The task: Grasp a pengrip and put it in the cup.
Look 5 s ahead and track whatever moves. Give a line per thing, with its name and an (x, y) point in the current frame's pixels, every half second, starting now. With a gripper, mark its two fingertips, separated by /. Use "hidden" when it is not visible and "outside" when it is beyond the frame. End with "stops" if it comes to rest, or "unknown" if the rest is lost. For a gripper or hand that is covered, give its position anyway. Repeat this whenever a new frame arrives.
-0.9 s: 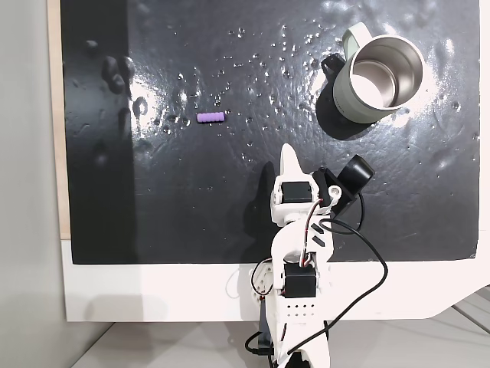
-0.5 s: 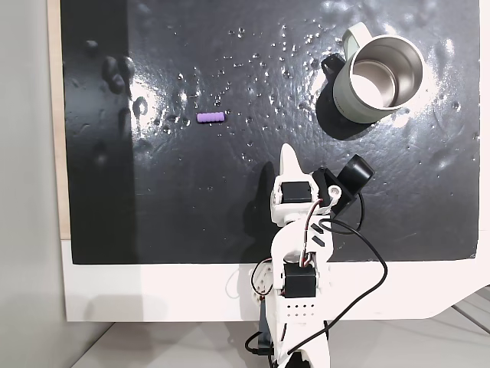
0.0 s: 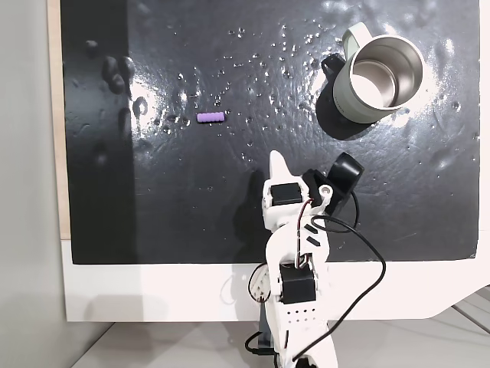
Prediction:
purple pen grip: (211, 117) (211, 117) hidden hidden hidden hidden hidden hidden hidden hidden (413, 66)
gripper: (278, 155)/(278, 155) (265, 136)/(265, 135) (229, 122)/(233, 94) (209, 128)/(211, 98) (208, 126)/(211, 98) (208, 134)/(209, 120) (206, 129)/(206, 128) (207, 110)/(207, 109) (279, 102)/(279, 101) (363, 98)/(363, 97) (416, 64)/(416, 62)

